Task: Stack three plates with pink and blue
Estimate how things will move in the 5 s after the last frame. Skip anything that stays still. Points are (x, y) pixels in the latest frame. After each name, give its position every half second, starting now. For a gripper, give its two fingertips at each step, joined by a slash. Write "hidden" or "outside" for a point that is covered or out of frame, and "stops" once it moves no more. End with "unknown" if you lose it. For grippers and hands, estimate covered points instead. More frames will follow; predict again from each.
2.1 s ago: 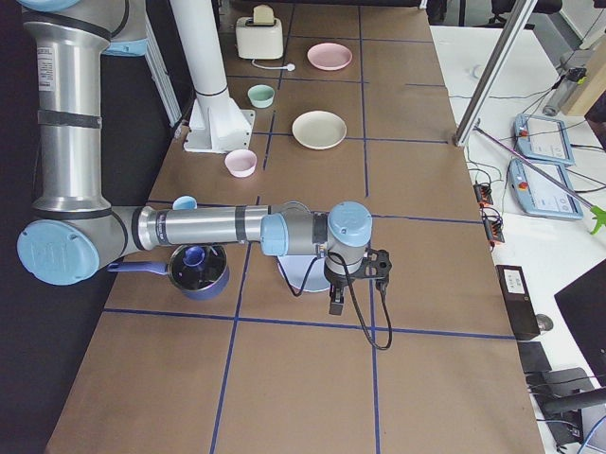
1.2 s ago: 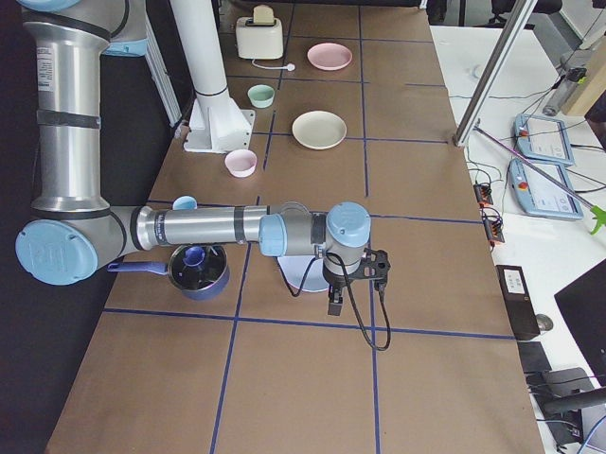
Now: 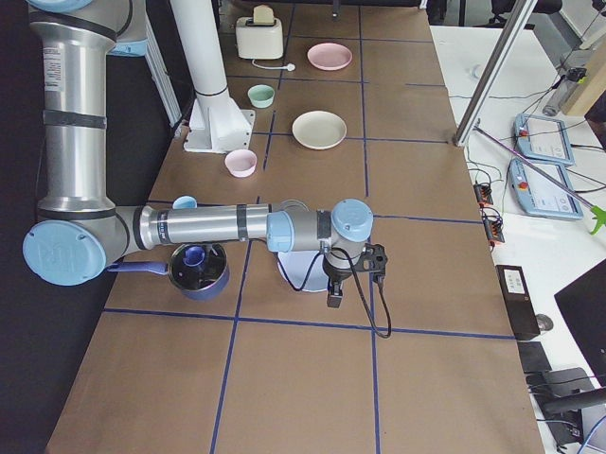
pink plate: (329, 56) (329, 56) (333, 59) (338, 70) (332, 92) (325, 113) (321, 125) stops
blue plate: (311, 261) (311, 261) (311, 261) (311, 261) (311, 261) (311, 261) (311, 261) (311, 261) (313, 257) (316, 249) (320, 240)
robot's left gripper: (336, 16)/(334, 22) (333, 38)/(331, 45) (332, 49)/(332, 52) (344, 55)/(343, 55) (341, 78)/(341, 78) (328, 103)/(328, 103) (325, 108)/(324, 109) (332, 97)/(329, 101) (336, 92)/(333, 96) (335, 89)/(332, 92) (336, 87)/(332, 90)
robot's right gripper: (332, 271)/(331, 302) (331, 269)/(331, 300) (331, 269)/(331, 299) (331, 268)/(331, 298) (332, 267)/(332, 297) (333, 266)/(333, 296) (332, 266)/(333, 295) (328, 260)/(329, 288) (319, 272)/(319, 300) (314, 285)/(314, 295) (327, 244)/(327, 246)

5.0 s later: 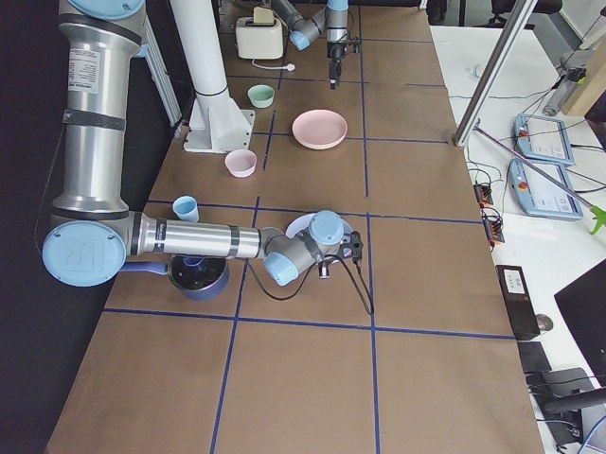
blue plate: (320, 241) (322, 167) (321, 121) (317, 126) stops
robot's left gripper: (336, 87)/(332, 90) (335, 86)/(331, 89) (342, 78)/(339, 80) (344, 76)/(341, 78) (349, 71)/(346, 74) (361, 43)/(357, 50) (360, 3)/(353, 11) outside outside/(341, 1) stops
robot's right gripper: (326, 246)/(326, 248) (332, 156)/(332, 158) (314, 139)/(314, 140) (313, 139)/(313, 142) (342, 141)/(337, 161) (358, 197)/(356, 223) (355, 260)/(359, 291) (350, 281)/(354, 314) (342, 291)/(347, 324) (335, 298)/(339, 332) (330, 294)/(334, 328)

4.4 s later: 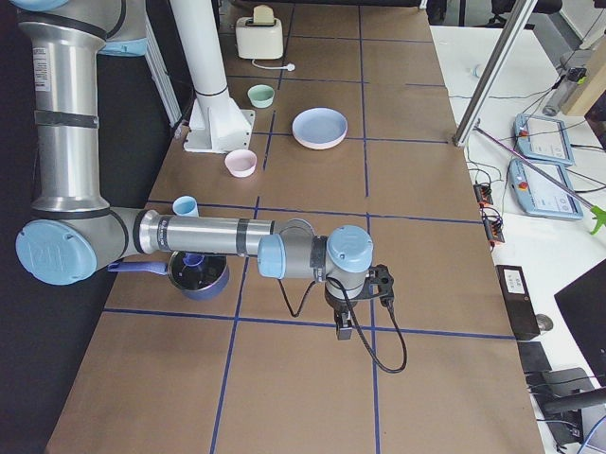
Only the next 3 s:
robot's right gripper: (335, 298)/(340, 332) (331, 295)/(336, 329) (324, 283)/(324, 317) stops

